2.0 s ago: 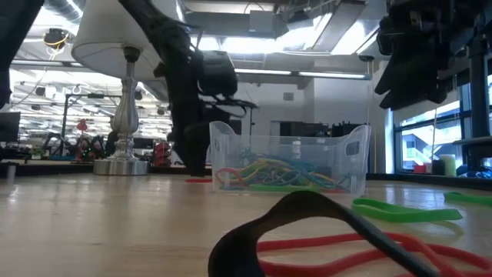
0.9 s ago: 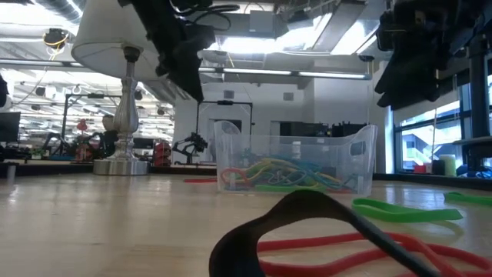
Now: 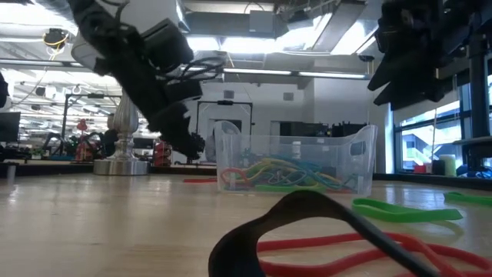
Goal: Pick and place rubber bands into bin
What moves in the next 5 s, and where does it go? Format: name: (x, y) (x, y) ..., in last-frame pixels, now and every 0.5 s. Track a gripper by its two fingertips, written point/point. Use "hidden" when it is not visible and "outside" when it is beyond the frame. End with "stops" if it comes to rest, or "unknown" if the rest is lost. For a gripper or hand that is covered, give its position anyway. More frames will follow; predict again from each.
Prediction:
red rubber band: (209, 180) (209, 180) (210, 176) (211, 171) (221, 110) (262, 102) (277, 137) (298, 166) stops
robot's left gripper: (194, 157)/(198, 159) (189, 177)/(192, 182) (201, 192)/(204, 194) (201, 155)/(201, 155) (223, 74)/(223, 74) (272, 55)/(272, 54) (271, 108)/(271, 108) (269, 89)/(275, 84) (215, 49)/(215, 48) (160, 57)/(160, 57) (154, 45)/(154, 45)
robot's right gripper: (369, 90)/(375, 103) (360, 90)/(368, 103) (358, 89)/(365, 102) (357, 89)/(365, 102) (357, 89)/(364, 101) (358, 89)/(364, 101) (359, 90)/(364, 101) (360, 90)/(365, 101) (378, 104)/(379, 105) (450, 150)/(454, 151) (472, 196)/(487, 194)

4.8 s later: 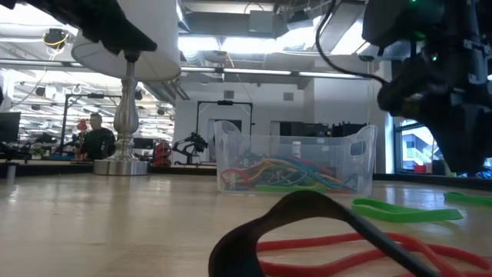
green rubber band: (470, 199) (468, 198) (429, 133) (347, 110) (331, 134) (333, 165) (334, 172) stops
red rubber band: (373, 255) (373, 255) (373, 255) (373, 255) (373, 255) (373, 255) (373, 255) (373, 255) (373, 255) (369, 249) (347, 215)
robot's left gripper: (156, 48)/(156, 48) (146, 40)/(146, 40) (140, 31)/(140, 31) (138, 33)/(138, 33) (138, 32)/(138, 32) (138, 32)/(138, 32) (158, 30)/(158, 30) (236, 23)/(236, 23) (329, 73)/(327, 68) (344, 175)/(341, 183) (333, 265)/(333, 267)
robot's right gripper: (460, 173)/(474, 174) (485, 214)/(490, 212) (463, 135)/(463, 135) (347, 91)/(347, 91) (329, 125)/(333, 125) (331, 117)/(341, 117) (360, 74)/(361, 74) (416, 85)/(416, 85) (455, 117)/(455, 117) (457, 124)/(457, 124) (454, 121)/(454, 122)

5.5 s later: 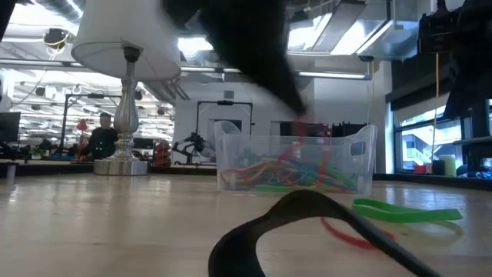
red rubber band: (326, 182) (308, 158) (291, 135) (283, 169) stops
green rubber band: (407, 211) (407, 211) (407, 211) (407, 211) (407, 211) (407, 211) (407, 211) (407, 211) (407, 211) (403, 200) (332, 155)
robot's left gripper: (300, 115)/(300, 115) (304, 18)/(304, 18) (281, 96)/(281, 96) (269, 127)/(269, 127) (270, 69)/(270, 68) (194, 43)/(194, 43) (115, 46)/(115, 46) (101, 41)/(101, 41) (101, 42)/(100, 42) (98, 42)/(98, 42) (114, 50)/(114, 50)
robot's right gripper: (450, 117)/(450, 118) (438, 114)/(438, 115) (434, 111)/(435, 113) (432, 111)/(433, 112) (419, 92)/(419, 92) (378, 73)/(378, 73) (391, 108)/(391, 108) (409, 139)/(410, 141) (395, 216)/(405, 212) (403, 193)/(403, 193) (311, 85)/(311, 85)

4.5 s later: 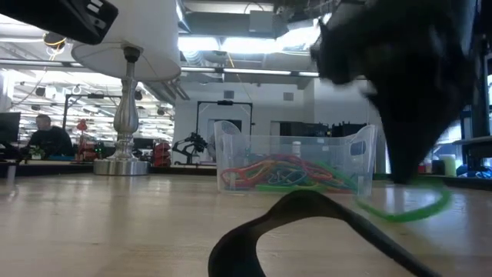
green rubber band: (403, 200) (332, 155) (278, 120) (296, 132) (337, 168) stops
black rubber band: (319, 239) (319, 239) (319, 239) (319, 239) (319, 239) (319, 239) (319, 239) (317, 157) (315, 76) (311, 21) (300, 75)
robot's left gripper: (98, 42)/(98, 42) (114, 50)/(114, 50) (124, 43)/(124, 43) (130, 30)/(130, 30) (197, 45)/(197, 45) (256, 34)/(256, 33) (307, 67)/(280, 32) (346, 230)/(288, 260) (326, 163)/(326, 163) (338, 16)/(338, 16) (313, 70)/(313, 70)
robot's right gripper: (403, 193)/(403, 193) (311, 85)/(311, 85) (279, 110)/(282, 111) (286, 110)/(299, 114) (308, 119)/(314, 118) (360, 94)/(359, 95) (432, 107)/(431, 116) (438, 111)/(436, 119) (438, 111)/(435, 119) (433, 110)/(431, 118) (428, 109)/(429, 117)

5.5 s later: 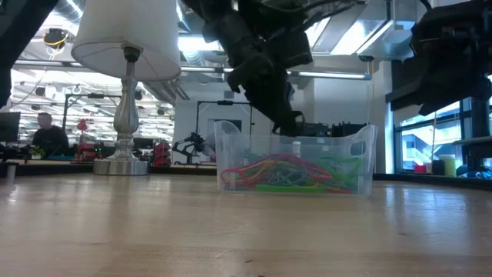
black rubber band: (289, 128) (286, 146) (283, 161) stops
robot's left gripper: (296, 133)/(295, 133) (294, 135)/(291, 135) (275, 91)/(275, 90) (216, 82)/(216, 82) (178, 82)/(178, 82) (156, 81)/(156, 81) (141, 75)/(141, 75) (130, 65)/(130, 65) stops
robot's right gripper: (415, 105)/(422, 115) (406, 106)/(414, 115) (373, 93)/(382, 101) (294, 90)/(303, 97) (250, 130)/(263, 130) (250, 159)/(265, 160) (249, 164)/(262, 165) (251, 165)/(265, 166) (258, 183)/(274, 183) (265, 187)/(266, 187) (260, 121)/(261, 121)

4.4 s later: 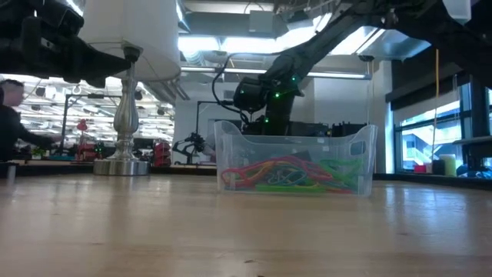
yellow rubber band: hidden hidden (253, 89) (278, 115) (302, 140) (314, 159) (310, 160) stops
robot's right gripper: (266, 188)/(266, 188) (262, 137)/(262, 137) (261, 56)/(261, 56) (290, 49)/(290, 49) (307, 131)/(307, 131) (310, 136)/(316, 139) (303, 92)/(302, 96) (345, 103)/(344, 104) (386, 70)/(386, 70) (394, 55)/(394, 55) (395, 61)/(394, 62)

